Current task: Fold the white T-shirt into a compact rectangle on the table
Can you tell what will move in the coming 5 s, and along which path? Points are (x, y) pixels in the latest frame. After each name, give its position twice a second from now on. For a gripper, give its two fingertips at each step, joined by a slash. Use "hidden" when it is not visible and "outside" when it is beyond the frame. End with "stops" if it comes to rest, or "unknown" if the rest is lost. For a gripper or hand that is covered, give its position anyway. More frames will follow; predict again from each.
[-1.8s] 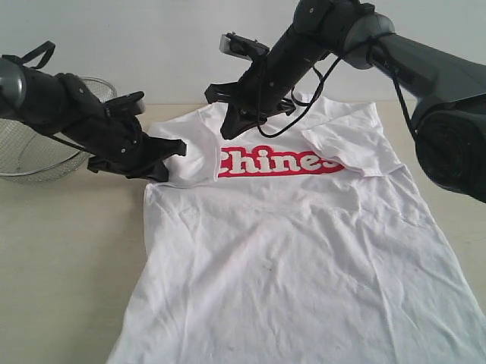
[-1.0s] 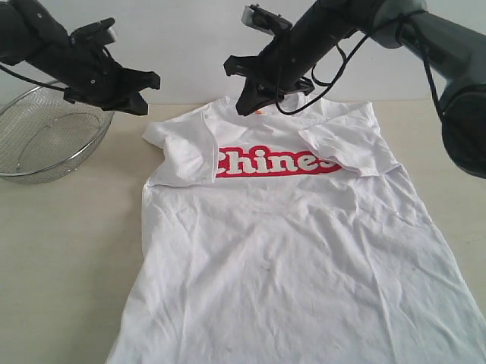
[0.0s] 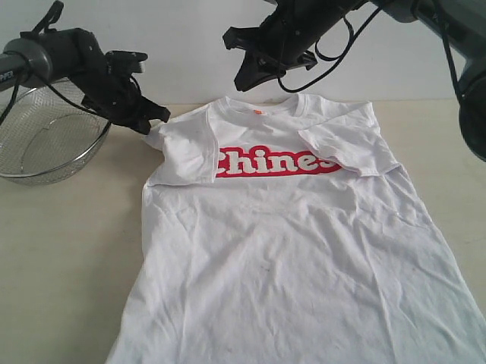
robot's left gripper: (146, 130)/(148, 130) (155, 128)/(157, 129) (154, 144)/(156, 145) (157, 137)/(159, 138) (156, 131)/(158, 132) (159, 127)/(161, 128) (170, 132)/(172, 133) (173, 156)/(175, 156) (170, 142)/(172, 143) (155, 162)/(157, 163) (176, 162)/(178, 162)

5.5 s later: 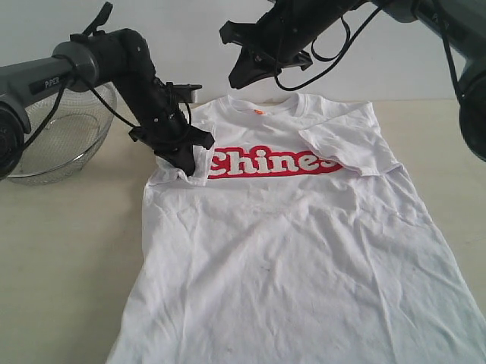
robot's left gripper: (190, 172)/(192, 172) (160, 126)/(162, 126) (113, 87)/(115, 86) (64, 129)/(67, 128) (84, 213)/(87, 213) (93, 321)/(96, 321) outside outside outside outside outside
robot's right gripper: (230, 82)/(231, 82) (277, 51)/(278, 51) (345, 46)/(345, 46) (411, 117)/(411, 117) (420, 192)/(420, 192) (418, 280)/(419, 280) (422, 312)/(423, 312) (461, 302)/(476, 302) (449, 337)/outside (460, 335)/outside outside

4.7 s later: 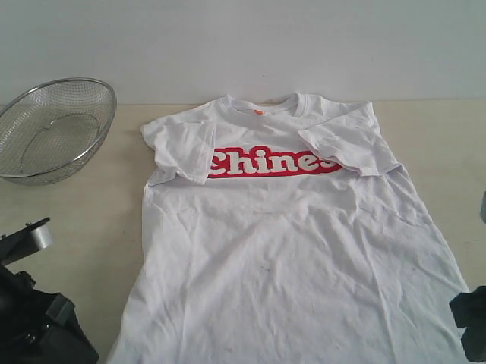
robot's right gripper: (467, 350)/outside outside outside outside outside outside outside stops

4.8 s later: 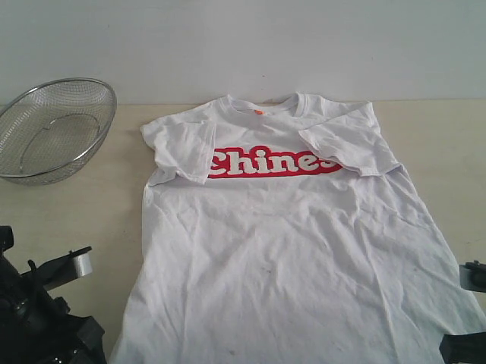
robot's right gripper: outside outside outside outside outside outside outside (484, 359)/outside (480, 357)/(483, 357) (479, 354)/(481, 355) (478, 353)/(480, 353)

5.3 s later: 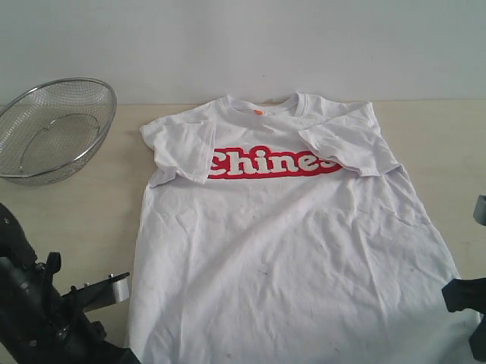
white T-shirt: (289, 248) (288, 247) (279, 237) (282, 206) (285, 178) (281, 167) (275, 154) (270, 144) (271, 141) (270, 149) (270, 149)
robot's left gripper: outside outside (134, 319)/(137, 319) (140, 185)/(143, 186) (149, 143)/(151, 143) (162, 111)/(164, 111) (161, 92)/(163, 92) (162, 76)/(164, 76) (160, 87)/(162, 87) (149, 97)/(173, 99) (129, 99)/(154, 101)
robot's right gripper: (478, 353)/(480, 353) (469, 348)/(471, 348) (456, 275)/(458, 276) (435, 176)/(437, 177) (400, 139)/(401, 139) (376, 108)/(378, 108) (360, 88)/(361, 88) (356, 85)/(358, 85) (363, 73)/(364, 73) (344, 86)/(379, 96) (359, 91)/(397, 97)

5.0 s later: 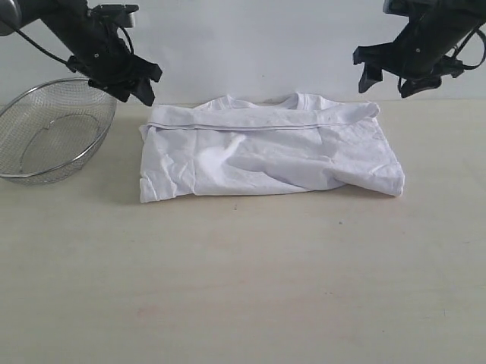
white T-shirt: (270, 149) (270, 149) (270, 149) (271, 150) (265, 152) (261, 154) (261, 155) (261, 156) (250, 175) (239, 194) (234, 204)
robot's left gripper: (129, 99)/(154, 101) (145, 160)/(170, 159) (164, 179)/(167, 179) (157, 184)/(159, 184) (144, 190)/(146, 190) (143, 191)/(145, 191) (144, 192)/(146, 192) (149, 200)/(151, 201) (124, 242)/(127, 243) (91, 241)/(93, 242) (95, 267)/(98, 267)
robot's right gripper: (359, 91)/(397, 97) (360, 172)/(399, 180) (381, 171)/(382, 171) (407, 172)/(407, 172) (421, 167)/(421, 167) (366, 131)/(367, 131) (356, 183)/(356, 183) (372, 193)/(372, 193) (385, 220)/(385, 220) (421, 202)/(422, 202) (421, 195)/(422, 195)

